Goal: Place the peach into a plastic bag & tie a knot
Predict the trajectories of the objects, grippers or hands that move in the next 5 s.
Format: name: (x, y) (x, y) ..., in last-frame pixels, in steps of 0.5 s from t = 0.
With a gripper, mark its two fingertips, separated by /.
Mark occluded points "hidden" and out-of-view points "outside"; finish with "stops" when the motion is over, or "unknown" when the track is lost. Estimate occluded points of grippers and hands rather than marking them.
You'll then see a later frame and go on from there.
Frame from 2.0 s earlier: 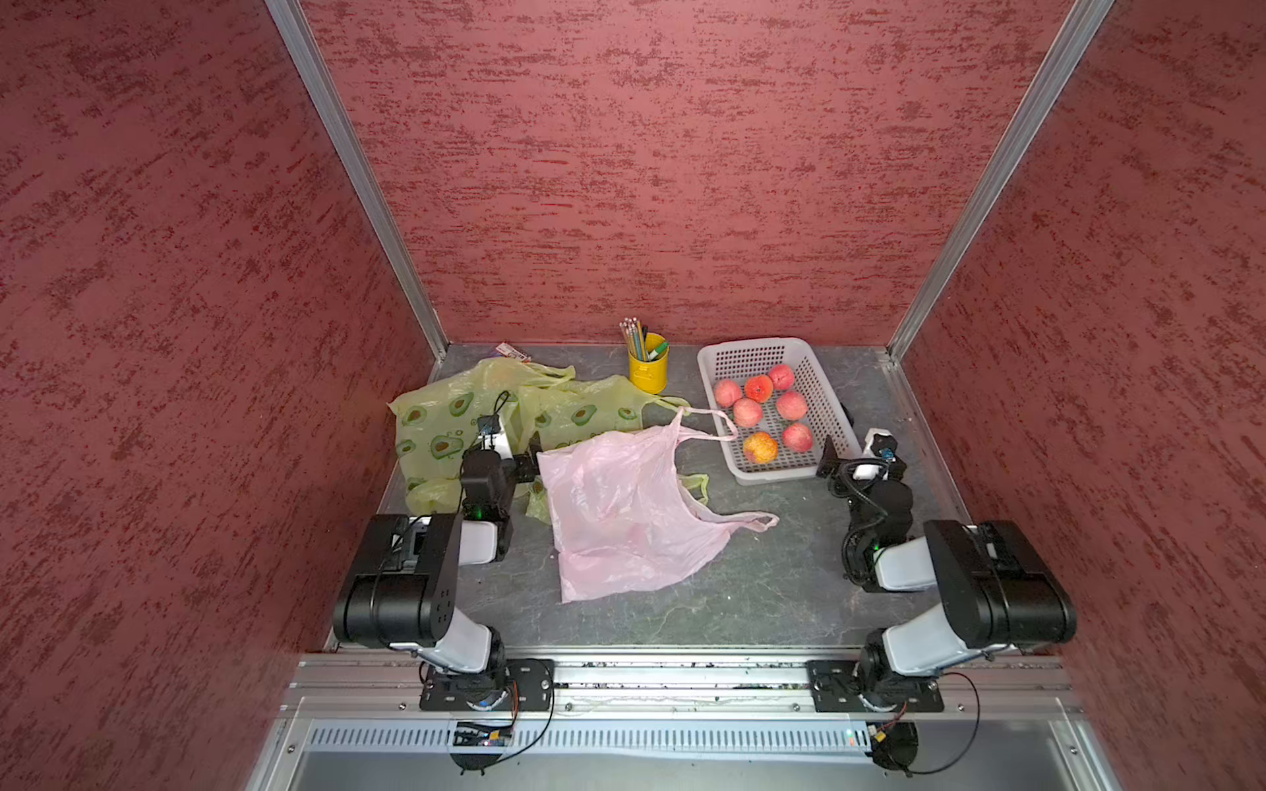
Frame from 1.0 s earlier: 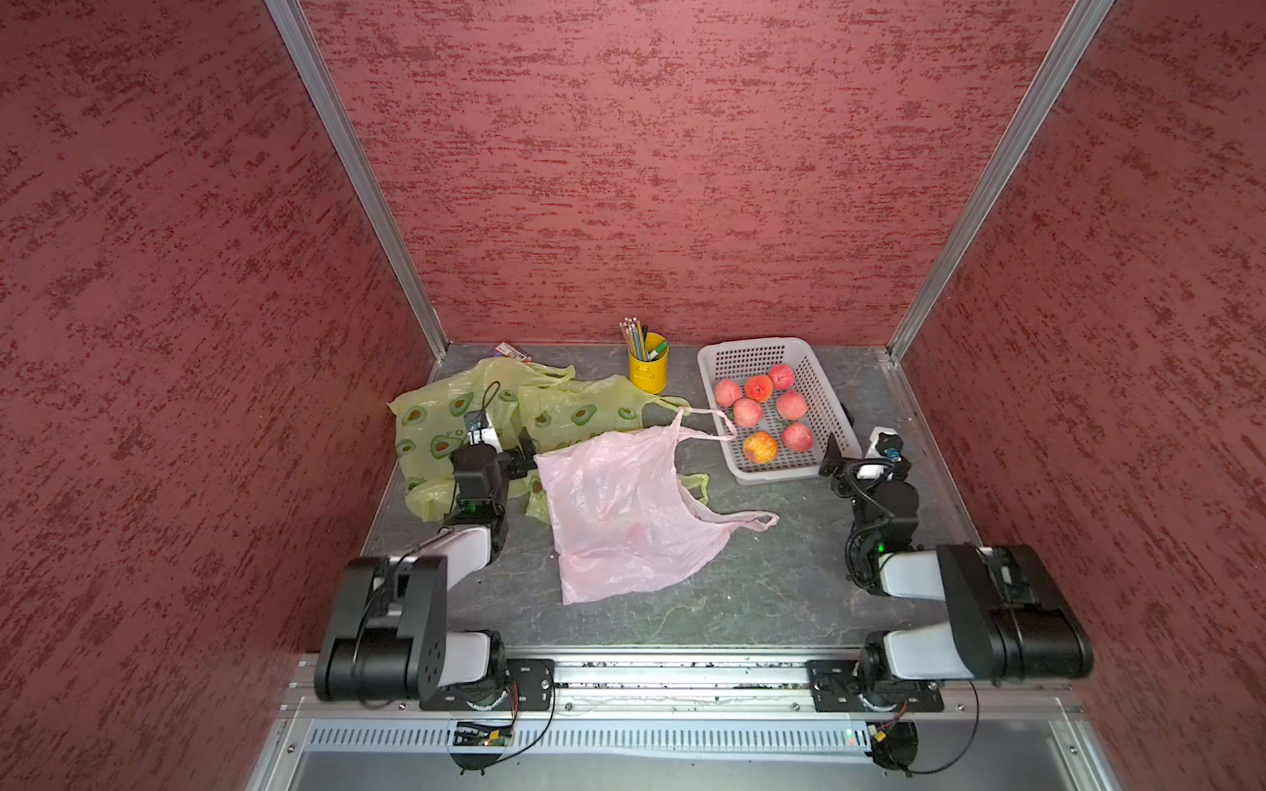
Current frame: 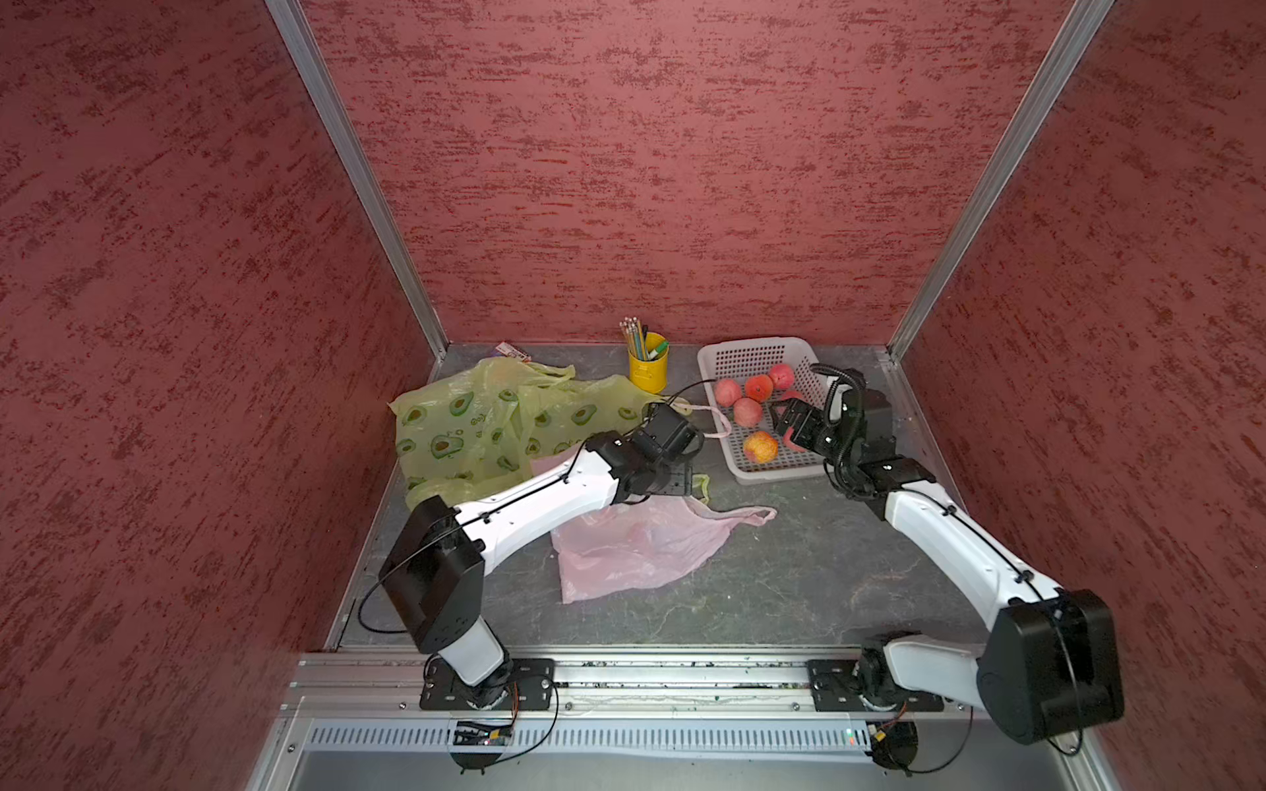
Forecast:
pink plastic bag: (627, 506) (627, 506) (623, 508) (626, 510) (632, 508) (643, 499) (654, 490) (665, 480) stops
yellow-orange peach: (760, 449) (760, 449) (760, 449) (760, 449) (749, 447) (722, 443) (695, 439) (678, 437) hidden (625, 490) (625, 490)
robot's left gripper: (649, 474)/(685, 476) (650, 464)/(675, 465) (640, 463)/(640, 463) (640, 463)/(640, 463) (638, 465)/(638, 465) (647, 447)/(647, 447) (657, 437)/(657, 437) (668, 421)/(668, 421) (653, 420)/(653, 420) stops
robot's right gripper: (771, 406)/(807, 423) (763, 408)/(799, 420) (746, 425)/(786, 435) (738, 443)/(776, 452) (749, 430)/(773, 436) (762, 376)/(783, 378) (676, 430)/(692, 426) (672, 446)/(696, 446) (687, 426)/(721, 425) (776, 376)/(821, 387) (737, 414)/(776, 426)

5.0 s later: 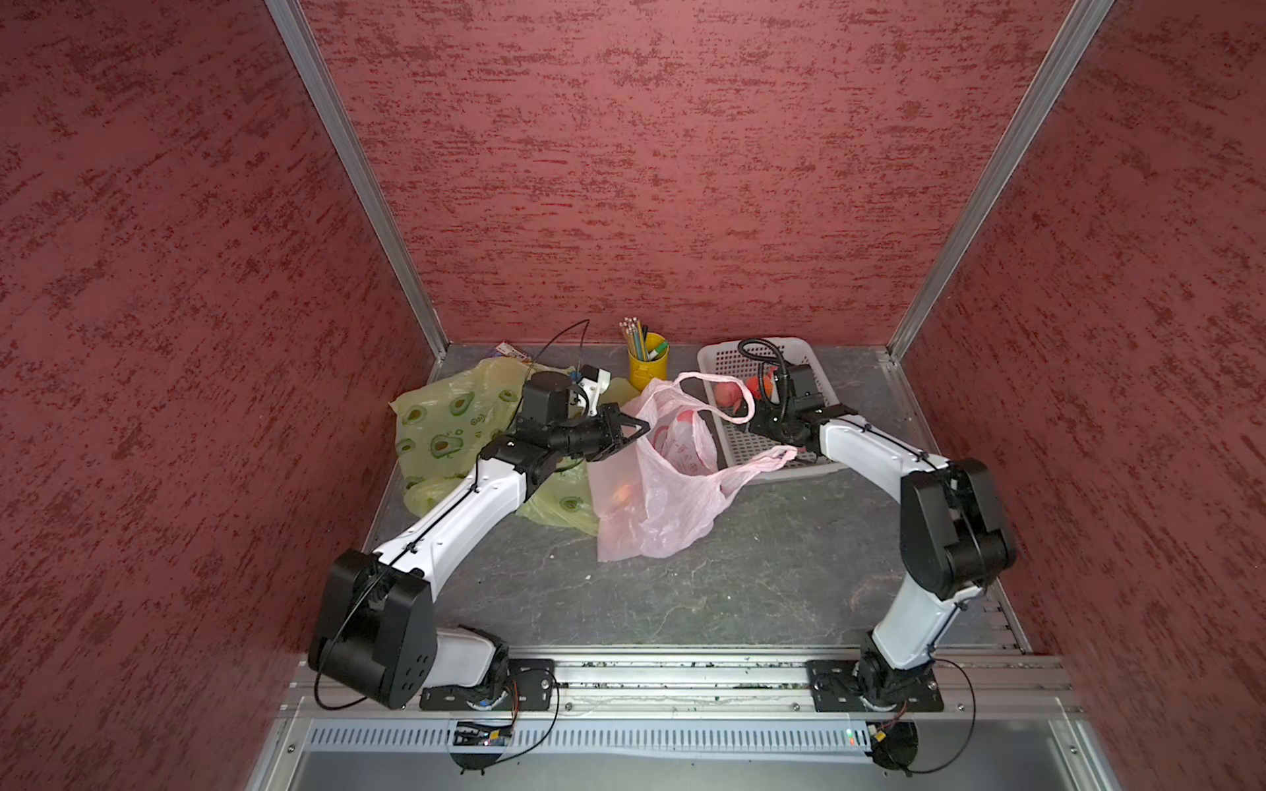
pale pink peach: (748, 413) (748, 413) (751, 405) (744, 384) (711, 395) (680, 447) hidden hidden hidden hidden hidden
reddish pink peach: hidden (797, 437) (797, 437) (797, 437) (797, 437) hidden hidden (797, 437) hidden hidden (789, 407)
robot's right gripper: (737, 414)/(776, 426) (725, 398)/(762, 410) (732, 402)/(754, 409) (779, 350)/(801, 356) (681, 405)/(699, 399) (662, 442)/(690, 437) (734, 383)/(772, 383) (775, 435)/(821, 447) (777, 433)/(821, 444) (775, 429)/(816, 439) (784, 414)/(810, 421)

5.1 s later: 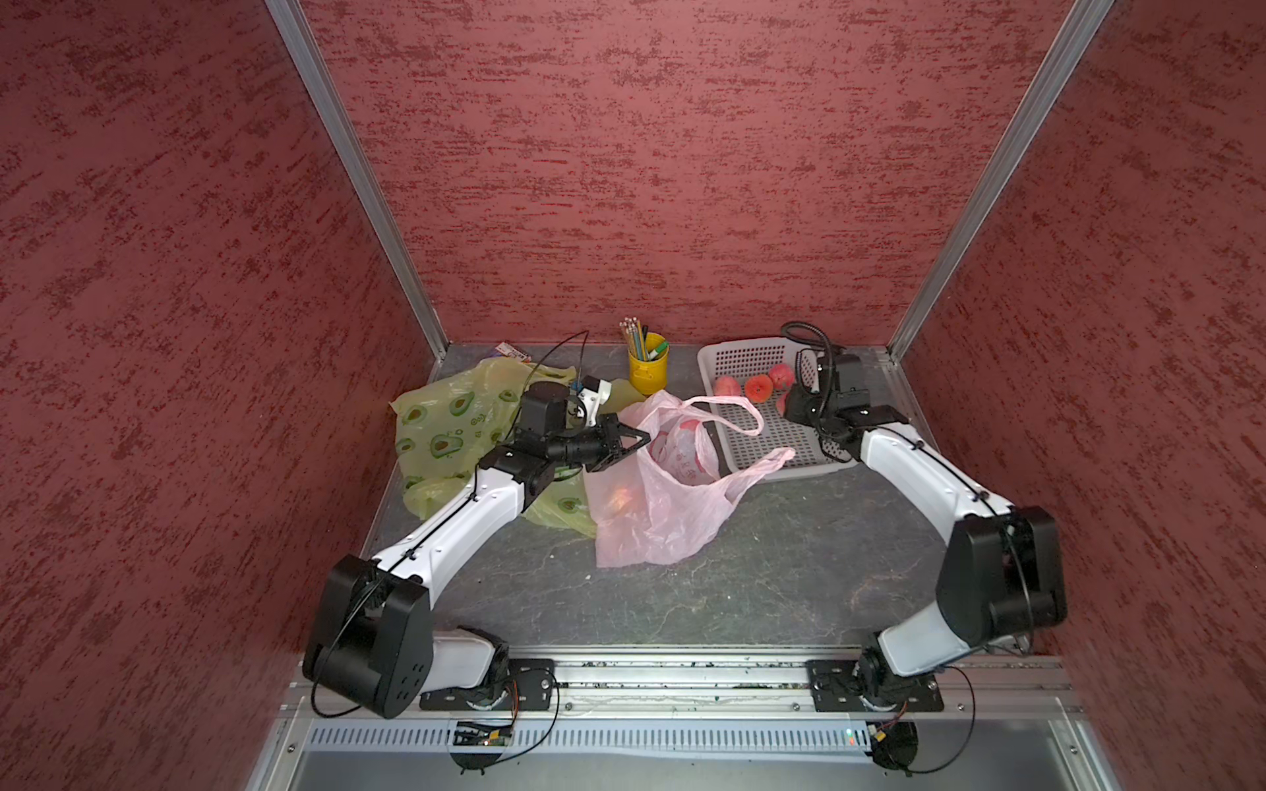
reddish pink peach: (789, 407) (740, 426) (690, 445) (672, 459) hidden hidden hidden (663, 486) (642, 499) stops
robot's left gripper: (649, 438)/(649, 438) (649, 439)/(649, 439) (650, 440)/(650, 440) (651, 437)/(651, 437) (651, 436)/(651, 436) (651, 436)/(651, 436) (652, 437)/(652, 437) (648, 443)/(648, 443) (641, 456)/(655, 449) (589, 395)/(614, 400) (618, 356)/(650, 373)
robot's right gripper: (789, 398)/(814, 405) (758, 375)/(774, 374) (675, 439)/(692, 435) (655, 443)/(685, 439) (709, 386)/(737, 383) (724, 436)/(756, 433) (737, 432)/(750, 431) (712, 341)/(712, 341) (655, 337)/(655, 337) (648, 327)/(648, 327) (639, 334)/(639, 334)

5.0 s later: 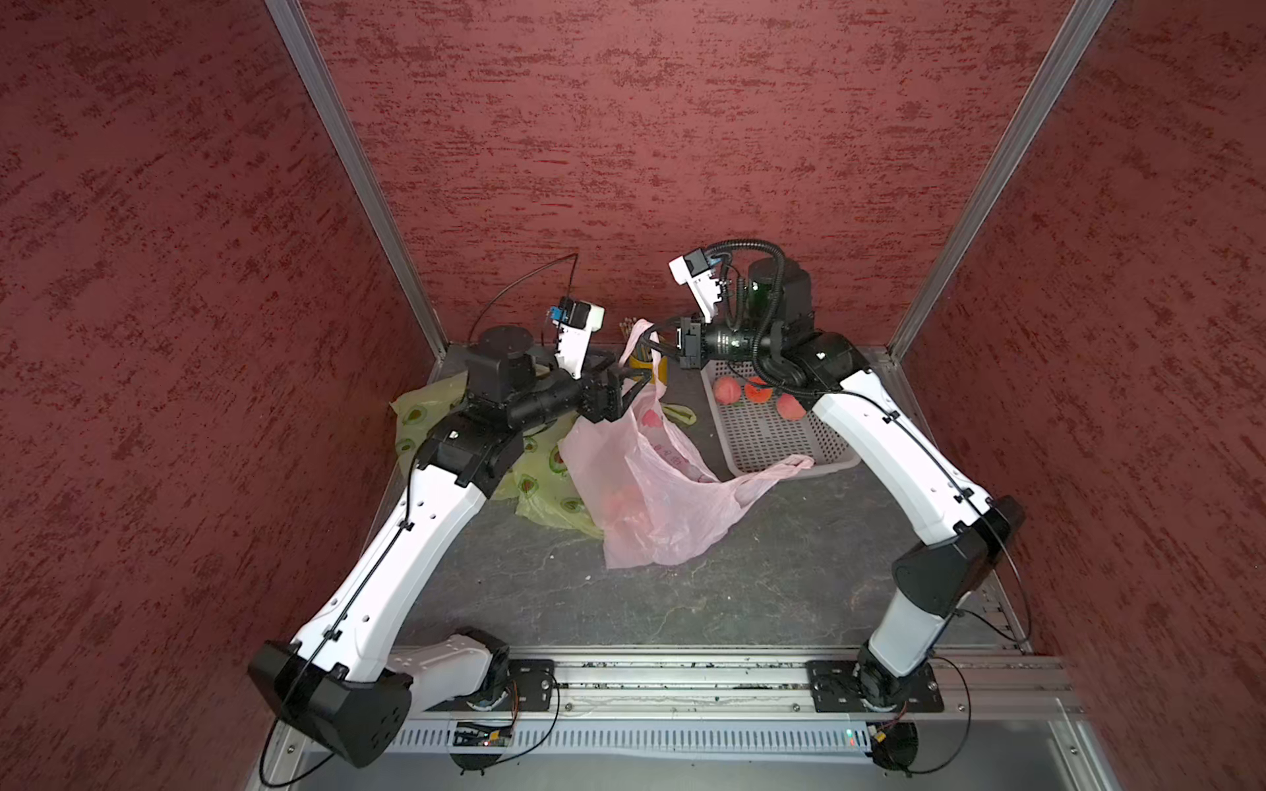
pink plastic bag: (655, 483) (655, 483) (652, 479) (641, 477) (633, 478) (631, 473) (631, 464) (674, 477) (684, 484) stops
yellow-orange peach: (619, 506) (619, 506) (615, 505) (607, 506) (602, 507) (601, 508) (601, 506) (663, 520) (677, 529) (676, 536) (675, 541)
reddish pink peach: (637, 502) (637, 502) (633, 501) (626, 499) (622, 498) (622, 498) (625, 497) (671, 482) (682, 486) (681, 495) (680, 501)
robot's left gripper: (618, 356)/(650, 373) (651, 351)/(674, 361) (651, 367)/(655, 368) (629, 371)/(629, 371) (617, 374)/(617, 374) (615, 373)/(615, 373) (613, 379)/(613, 379) (661, 413)/(661, 413) (676, 425)/(676, 425) (687, 430)/(687, 430) (688, 429)/(695, 433)
robot's right gripper: (639, 334)/(639, 334) (635, 334)/(635, 334) (639, 331)/(639, 331) (649, 329)/(667, 328) (744, 392)/(791, 394) (726, 393)/(766, 402) (726, 368)/(726, 368) (708, 342)/(708, 342) (685, 393)/(685, 393) (671, 394)/(671, 394) (667, 396)/(667, 396)

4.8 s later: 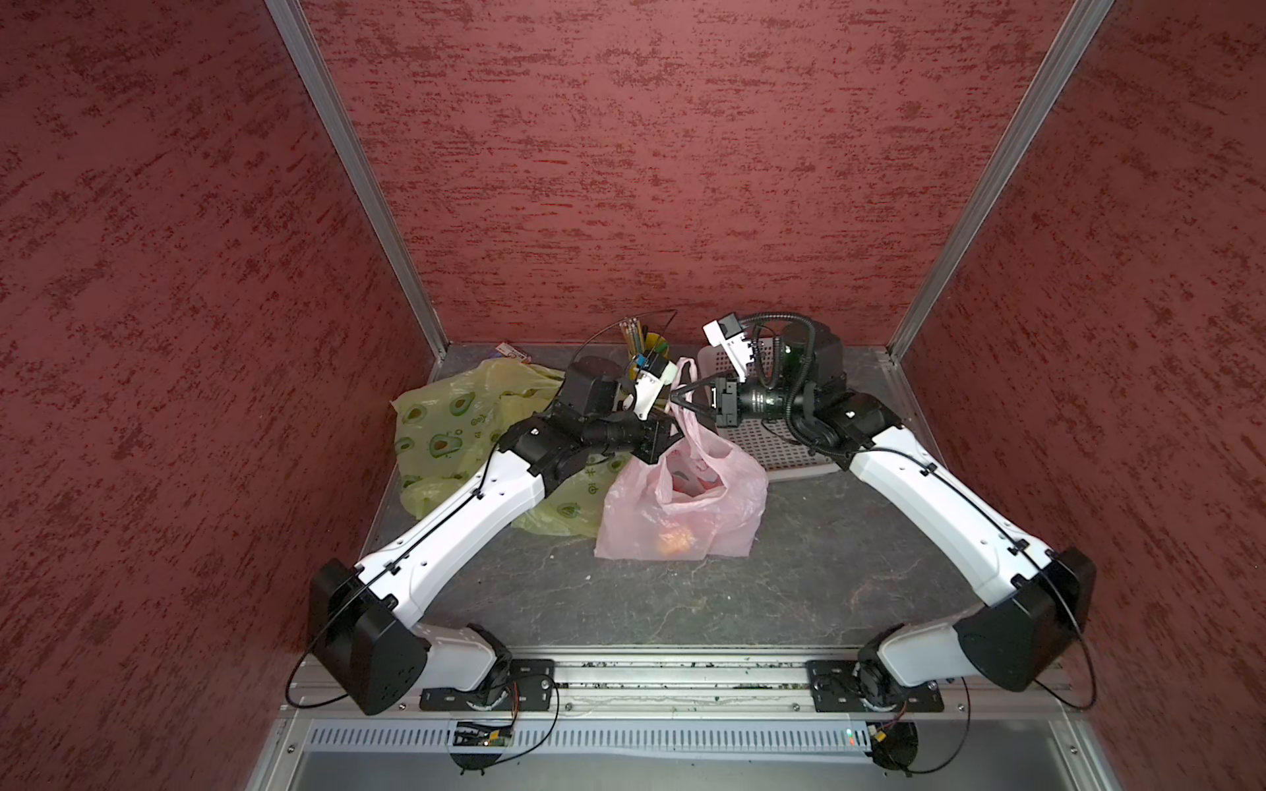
robot's right gripper: (670, 397)/(670, 397) (667, 399)/(667, 399) (665, 401)/(665, 401) (660, 403)/(660, 403) (660, 404)/(660, 404) (679, 397)/(681, 394) (679, 379)/(682, 379) (658, 375)/(659, 374) stops

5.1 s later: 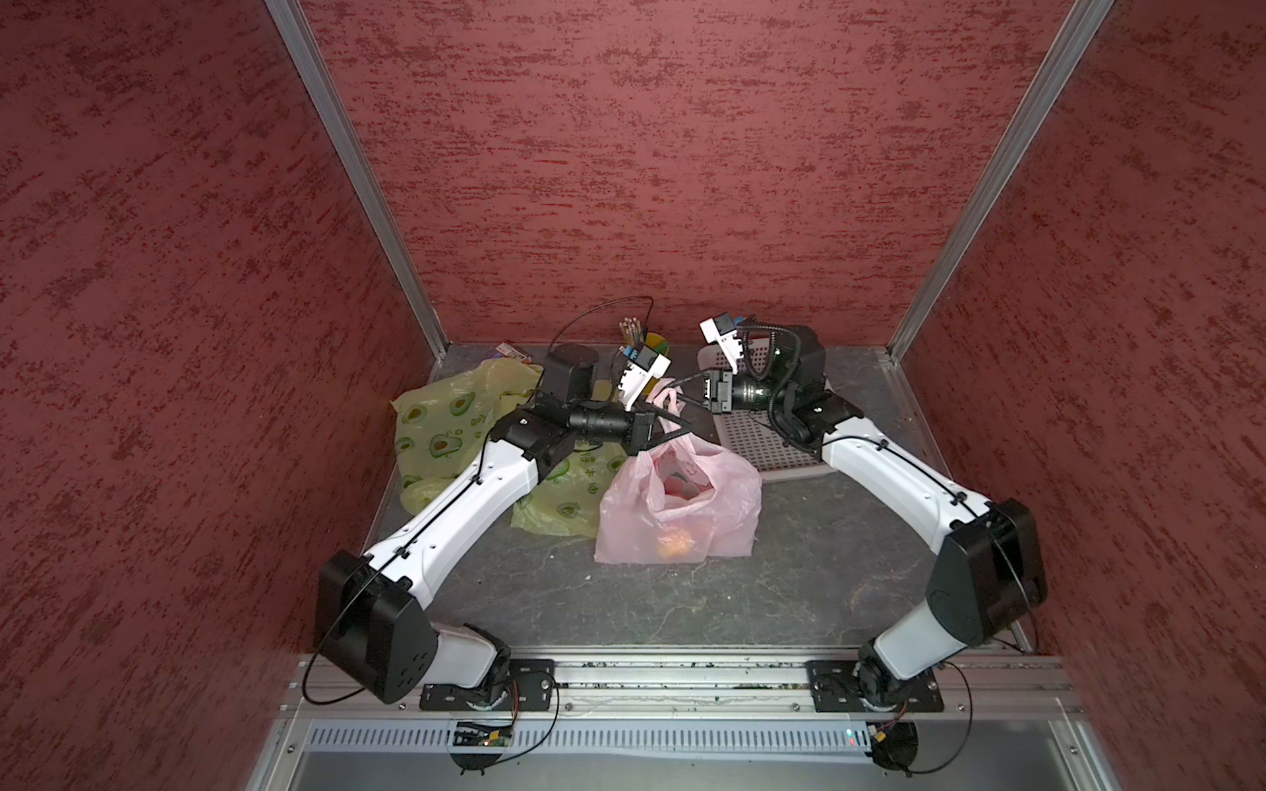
robot's right gripper: (667, 386)/(667, 386) (684, 388)/(684, 388) (695, 380)/(695, 380) (700, 379)/(700, 379) (703, 384)/(703, 384) (703, 392)/(703, 392) (695, 405)/(695, 405) (661, 460)/(661, 460) (668, 405)/(668, 405) (697, 376)/(719, 376) (673, 390)/(686, 383)

